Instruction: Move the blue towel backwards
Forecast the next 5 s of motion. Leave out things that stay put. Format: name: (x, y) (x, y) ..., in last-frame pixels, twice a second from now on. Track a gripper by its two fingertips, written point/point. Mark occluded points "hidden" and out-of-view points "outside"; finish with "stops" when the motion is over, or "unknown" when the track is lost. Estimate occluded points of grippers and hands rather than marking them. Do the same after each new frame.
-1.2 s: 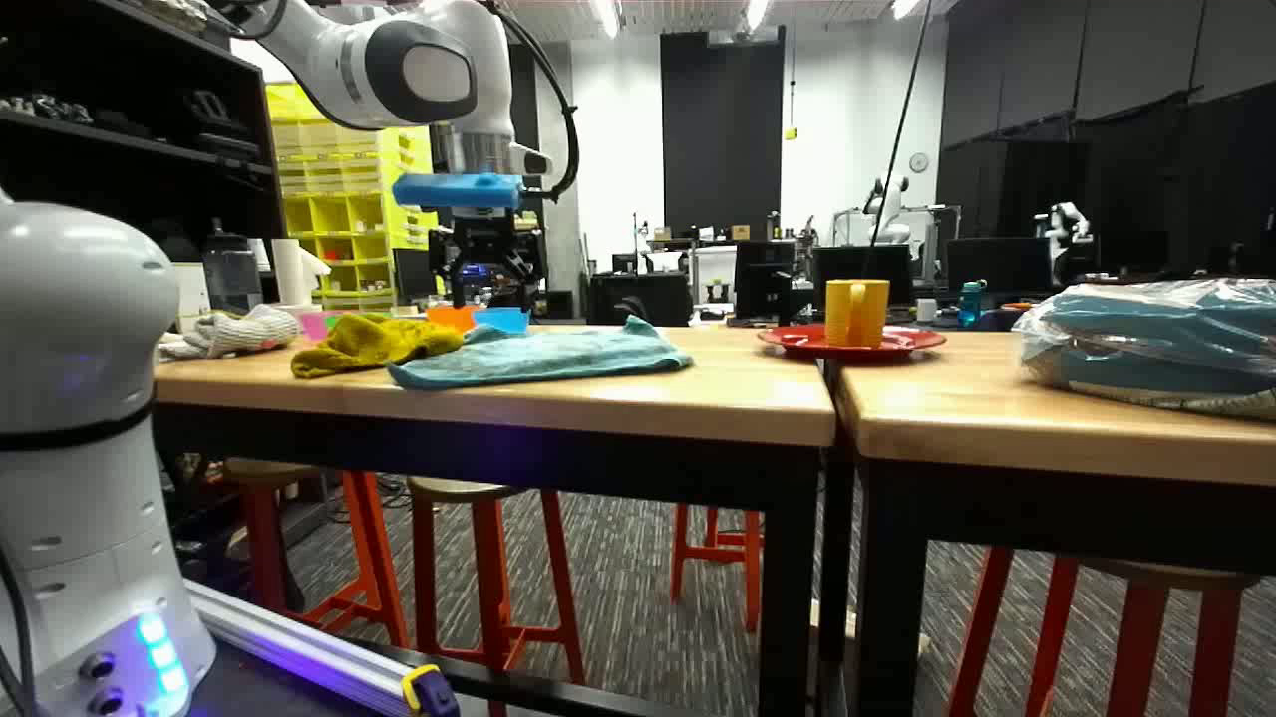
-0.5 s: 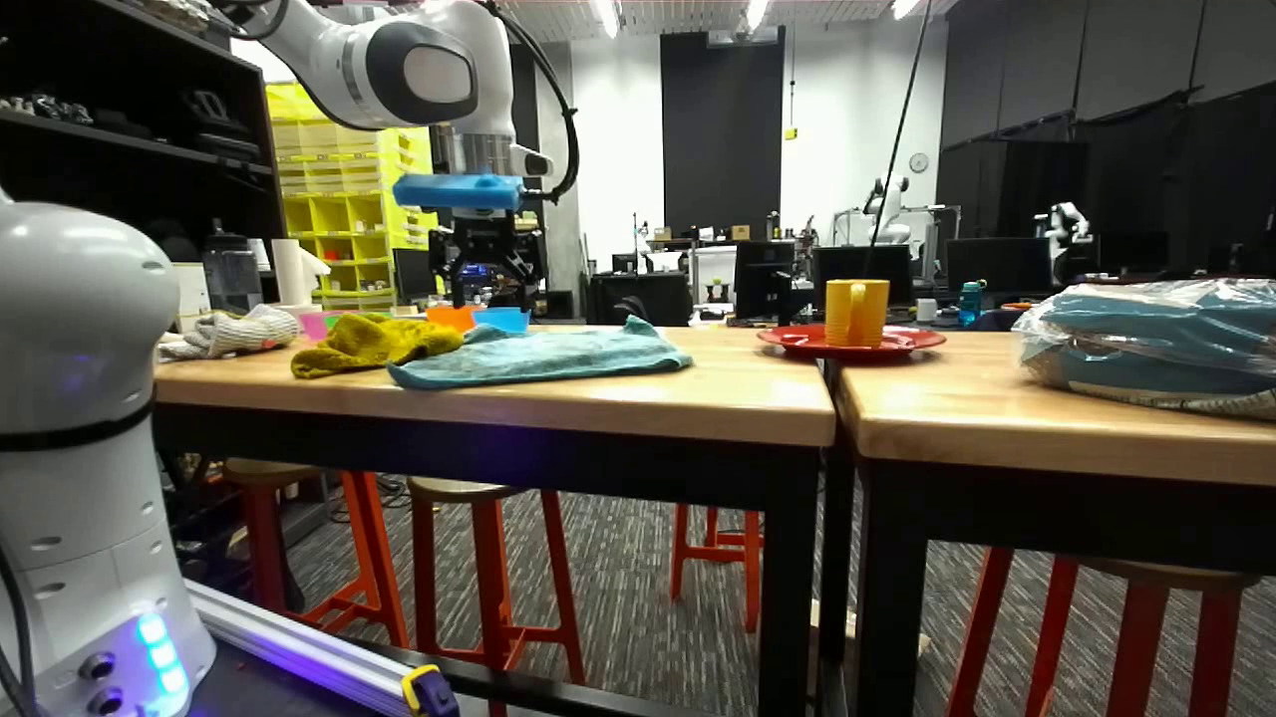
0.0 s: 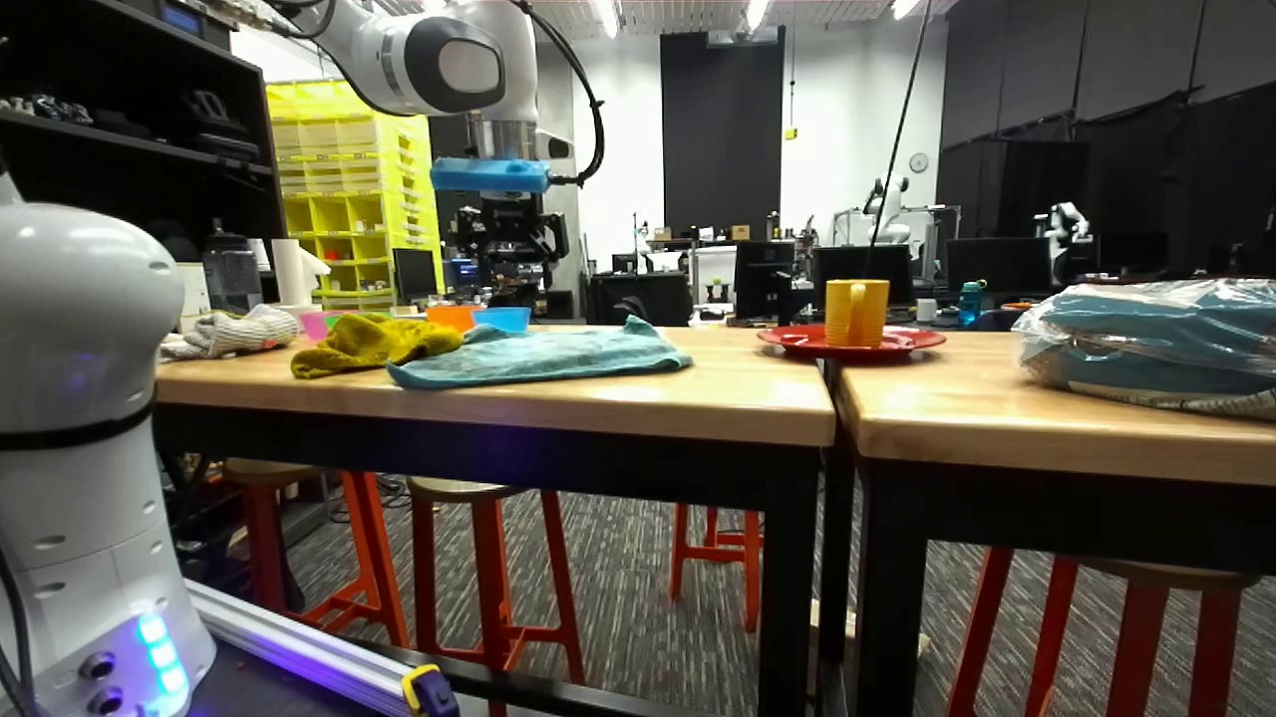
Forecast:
blue towel: (546, 356) (546, 356) (546, 356) (546, 356) (546, 356) (546, 356) (551, 355) (561, 351) (589, 337) (613, 307) (621, 273)
gripper: (546, 291)/(488, 288) (555, 284)/(504, 282) (595, 298)/(549, 305) (641, 302)/(597, 312) (658, 303)/(615, 312) (656, 313)/(615, 321) (649, 322)/(631, 325) (647, 315)/(646, 315) (650, 270)/(649, 270) (642, 200)/(641, 201) (627, 129)/(626, 129)

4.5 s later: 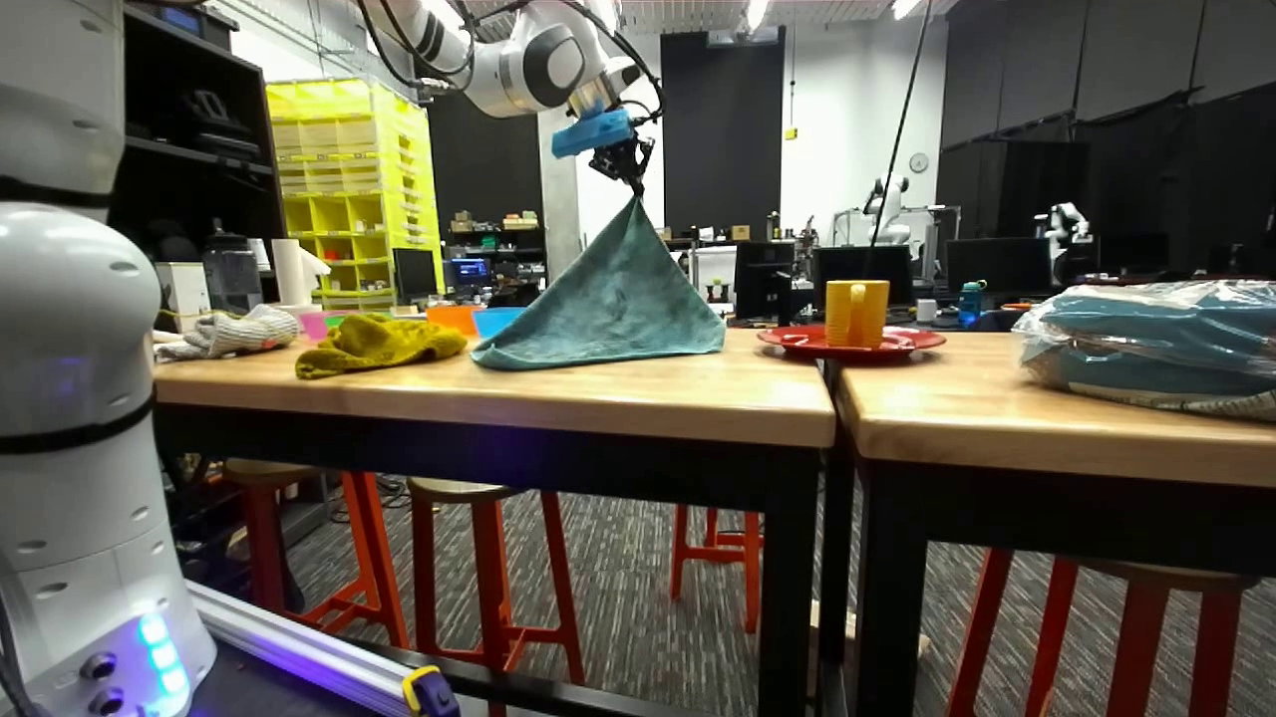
blue towel: (614, 305) (622, 271) (620, 265) (618, 262) (613, 275) (610, 292) (608, 321) (610, 329) stops
gripper: (641, 196)/(640, 196) (627, 123)/(626, 123) (627, 92)/(626, 92) (616, 106)/(615, 107) (596, 139)/(595, 140) (596, 185)/(595, 185) (602, 221)/(590, 220) (606, 230)/(569, 225) (588, 234)/(537, 224) (559, 249)/(505, 237) (538, 267)/(482, 255)

